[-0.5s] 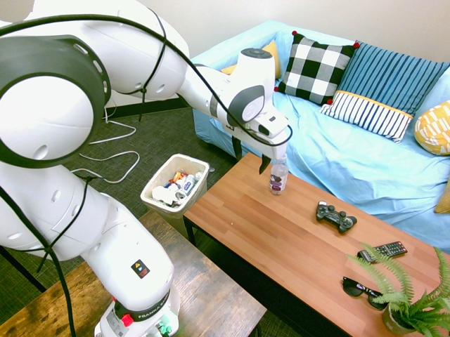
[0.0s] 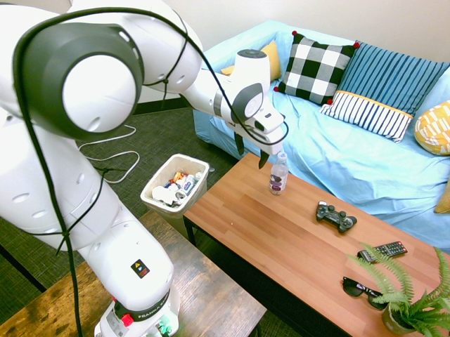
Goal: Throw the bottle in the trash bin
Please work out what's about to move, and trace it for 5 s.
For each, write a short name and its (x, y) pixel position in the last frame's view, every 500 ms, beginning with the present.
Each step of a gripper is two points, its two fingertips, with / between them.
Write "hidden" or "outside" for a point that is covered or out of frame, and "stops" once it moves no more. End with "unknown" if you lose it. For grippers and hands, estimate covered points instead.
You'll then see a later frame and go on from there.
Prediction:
clear plastic bottle with purple label: (279, 175) (279, 175) (279, 175) (279, 175) (279, 175) (272, 173) (238, 162) (204, 151) (178, 144) (176, 145) (174, 145)
gripper: (262, 168)/(244, 155) (279, 163)/(264, 151) (286, 165)/(273, 154) (288, 169)/(276, 157) (289, 168)/(277, 156) (286, 166)/(280, 160) (251, 126)/(246, 122) (188, 118)/(183, 116) (178, 131)/(172, 130) (181, 135)/(173, 133) (185, 136)/(171, 132)

